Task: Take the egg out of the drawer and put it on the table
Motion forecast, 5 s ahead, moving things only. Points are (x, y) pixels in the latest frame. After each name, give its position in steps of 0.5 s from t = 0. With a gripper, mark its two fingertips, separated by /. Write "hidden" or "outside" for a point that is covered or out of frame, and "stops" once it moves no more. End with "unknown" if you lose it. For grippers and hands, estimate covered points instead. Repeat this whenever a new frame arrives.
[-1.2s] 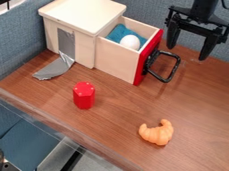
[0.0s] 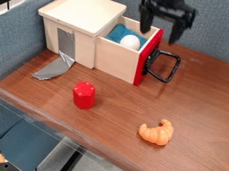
white egg: (130, 44) (130, 44) (130, 44) (130, 44) (130, 44) (130, 45) (129, 46) (129, 46) (128, 46) (128, 34) (122, 25)
black robot gripper: (144, 32)/(171, 44) (135, 24)/(159, 33) (127, 25)/(149, 35) (122, 32)/(142, 43) (120, 37)/(136, 47) (122, 39)/(134, 46) (122, 41)/(133, 46) (119, 42)/(134, 49) (116, 44)/(135, 52) (114, 33)/(135, 42) (108, 25)/(130, 34)

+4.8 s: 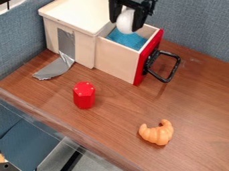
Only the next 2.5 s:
white egg: (127, 22) (118, 37) (118, 76) (121, 103) (123, 104) (126, 104)
black robot gripper: (113, 22)/(134, 31) (104, 36)/(126, 47) (104, 75)/(126, 87) (107, 102)/(129, 115) (107, 102)/(131, 116) (107, 99)/(132, 113)

